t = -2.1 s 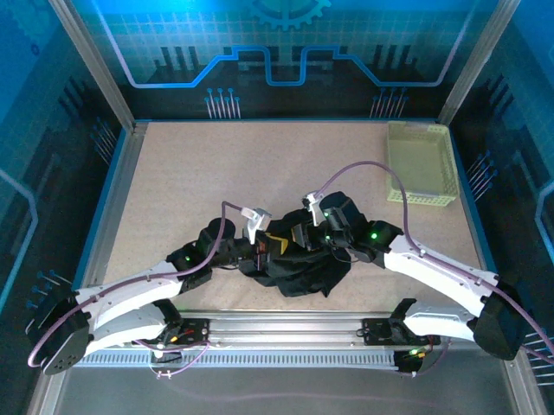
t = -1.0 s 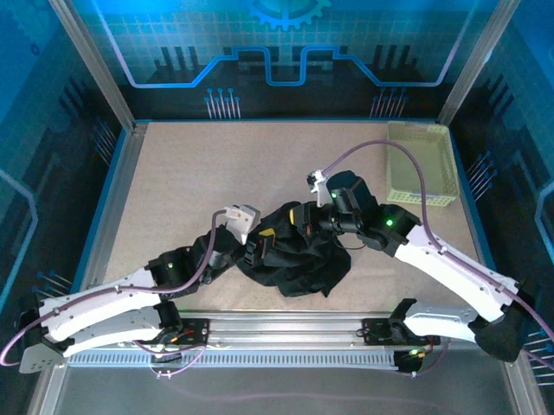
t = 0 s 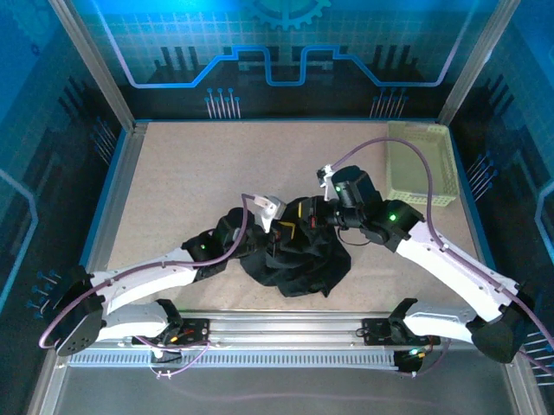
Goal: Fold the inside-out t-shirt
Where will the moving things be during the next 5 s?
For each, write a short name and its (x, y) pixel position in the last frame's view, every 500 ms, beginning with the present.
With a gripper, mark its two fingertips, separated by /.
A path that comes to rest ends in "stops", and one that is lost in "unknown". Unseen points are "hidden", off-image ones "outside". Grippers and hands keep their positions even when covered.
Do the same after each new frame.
robot's left gripper: (293, 225)/(294, 226) (291, 237)/(292, 238) (292, 235)/(293, 236) (292, 236)/(292, 237) (273, 222)/(286, 230) (264, 214)/(277, 225) (286, 218)/(287, 218) (278, 209)/(278, 209) (277, 210)/(277, 210) (276, 210)/(277, 210) (265, 203)/(265, 203)
robot's right gripper: (301, 208)/(302, 208) (305, 216)/(318, 214) (294, 238)/(305, 232) (297, 232)/(299, 231) (300, 211)/(301, 210) (280, 211)/(280, 211) (278, 217)/(280, 216) (289, 244)/(301, 234) (289, 237)/(303, 226) (297, 223)/(302, 221) (310, 219)/(311, 218)

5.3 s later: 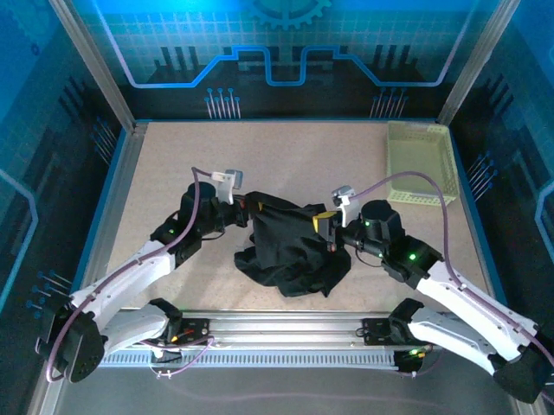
black t-shirt: (293, 246) (295, 249) (295, 251) (298, 251) (298, 242) (297, 225) (295, 209) (287, 212) (278, 221) (270, 228) (270, 229)
robot's left gripper: (260, 199)/(260, 199) (285, 212)/(286, 212) (292, 214)/(292, 214) (295, 216)/(298, 218) (250, 214)/(267, 215) (258, 239)/(273, 239) (257, 199)/(257, 199) (167, 117)/(167, 117) (283, 201)/(284, 201) (281, 218)/(295, 220) (218, 230)/(237, 223)
robot's right gripper: (316, 218)/(317, 218) (321, 218)/(337, 214) (304, 232)/(325, 218) (312, 219)/(313, 219) (352, 226)/(352, 226) (362, 241)/(362, 241) (354, 195)/(355, 195) (357, 129)/(357, 129) (350, 192)/(362, 195) (335, 197)/(359, 201) (294, 228)/(320, 228)

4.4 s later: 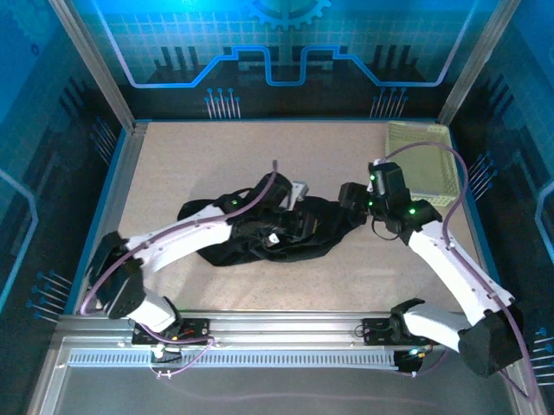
black t-shirt: (270, 227) (270, 229) (272, 229) (277, 225) (281, 222) (277, 223) (273, 222) (279, 223) (284, 225) (284, 233) (284, 234)
robot's left gripper: (300, 222)/(312, 225) (215, 224)/(235, 217) (240, 230)/(243, 229) (215, 178)/(215, 178) (238, 247)/(238, 247) (271, 238)/(286, 244) (277, 237)/(292, 246) (281, 233)/(281, 233) (258, 201)/(258, 201) (256, 220)/(257, 220) (261, 226)/(263, 227)
robot's right gripper: (345, 192)/(368, 197) (297, 226)/(324, 225) (306, 221)/(309, 221) (314, 168)/(315, 168) (352, 215)/(368, 217) (340, 222)/(364, 226) (331, 234)/(352, 240) (337, 242)/(340, 242) (360, 209)/(362, 208) (346, 233)/(363, 232) (311, 227)/(333, 221)

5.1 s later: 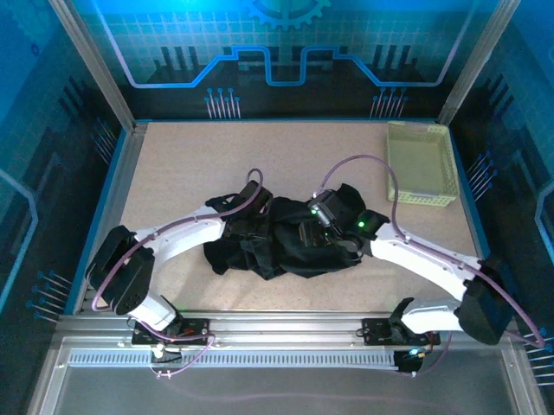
robot's left gripper: (261, 226)/(264, 226) (263, 227)/(266, 228) (252, 220)/(257, 221) (249, 217)/(264, 220) (266, 226)/(282, 232) (256, 250)/(267, 251) (252, 254)/(262, 255) (252, 250)/(263, 251) (250, 248)/(262, 249) (249, 240)/(261, 240) (265, 243)/(276, 243)
robot's right gripper: (308, 230)/(329, 225) (314, 229)/(331, 228) (318, 214)/(319, 214) (331, 243)/(332, 243) (318, 222)/(345, 218) (299, 220)/(323, 210) (304, 199)/(324, 192) (293, 236)/(306, 230) (295, 230)/(301, 227) (301, 227)/(302, 226) (311, 271)/(319, 265)

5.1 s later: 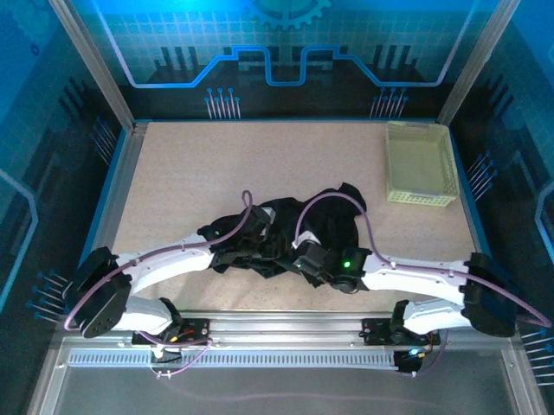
robot's left gripper: (270, 245)/(282, 245) (279, 244)/(296, 245) (293, 247)/(294, 247) (302, 246)/(303, 246) (299, 243)/(300, 243) (293, 242)/(294, 242) (265, 230)/(272, 230) (233, 235)/(244, 232) (259, 247)/(273, 247) (280, 257)/(287, 259) (284, 269)/(285, 269)
robot's right gripper: (308, 267)/(318, 260) (311, 250)/(321, 247) (325, 247)/(332, 246) (335, 230)/(342, 231) (312, 240)/(328, 237) (299, 250)/(300, 250) (290, 231)/(291, 231) (267, 261)/(276, 254) (307, 252)/(322, 246) (322, 243)/(323, 242) (328, 248)/(341, 245)

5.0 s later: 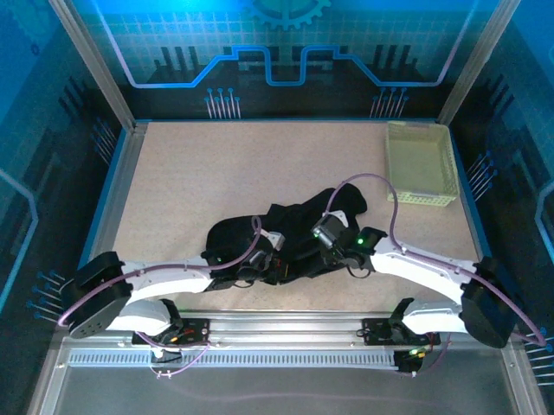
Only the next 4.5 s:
robot's left gripper: (284, 269)/(285, 269) (287, 272)/(288, 272) (284, 278)/(286, 279) (284, 277)/(286, 278) (267, 260)/(272, 261) (262, 247)/(276, 251) (279, 240)/(293, 246) (286, 235)/(289, 236) (265, 229)/(278, 232) (284, 238)/(293, 241)
robot's right gripper: (328, 248)/(341, 245) (299, 269)/(308, 265) (302, 253)/(314, 250) (299, 259)/(304, 257) (297, 246)/(298, 246) (304, 251)/(304, 251) (302, 253)/(302, 253) (300, 248)/(300, 248) (304, 237)/(304, 236) (299, 235)/(299, 235)

